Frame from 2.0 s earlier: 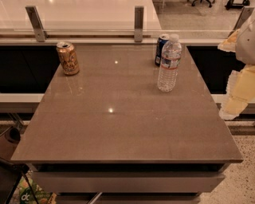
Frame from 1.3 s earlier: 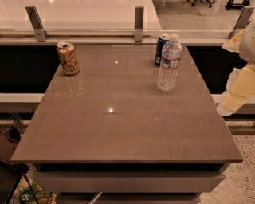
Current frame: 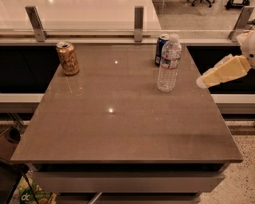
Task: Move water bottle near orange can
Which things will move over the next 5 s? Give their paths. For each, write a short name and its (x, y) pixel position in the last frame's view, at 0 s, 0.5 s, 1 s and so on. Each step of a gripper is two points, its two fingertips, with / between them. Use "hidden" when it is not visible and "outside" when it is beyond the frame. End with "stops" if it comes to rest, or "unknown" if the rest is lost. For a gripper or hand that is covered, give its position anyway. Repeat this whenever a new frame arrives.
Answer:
clear plastic water bottle: (169, 64) (169, 64) (169, 64) (169, 64) (169, 64) (169, 64) (169, 64) (168, 64) (166, 63) (164, 62) (161, 58)
robot gripper with yellow fingers: (200, 82)/(238, 37) (186, 78)/(226, 40) (175, 76)/(213, 45) (167, 75)/(205, 48) (161, 74)/(198, 50) (157, 72)/(191, 50) (153, 69)/(182, 50) (156, 63)/(169, 53) (157, 62)/(165, 54) (154, 60)/(163, 53) (152, 57)/(160, 49)

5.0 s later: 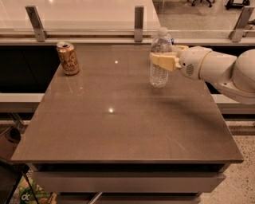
clear plastic water bottle: (161, 58) (150, 42) (136, 35) (120, 33) (104, 36) (93, 44) (86, 50) (85, 55) (85, 57) stops
robot gripper with yellow fingers: (152, 57)/(160, 49) (141, 41)/(150, 33) (126, 34)/(136, 26) (111, 33)/(120, 25) (94, 36)/(104, 28) (83, 44)/(93, 36) (75, 50)/(85, 41) (74, 54)/(84, 46) (75, 57)/(85, 48) stops

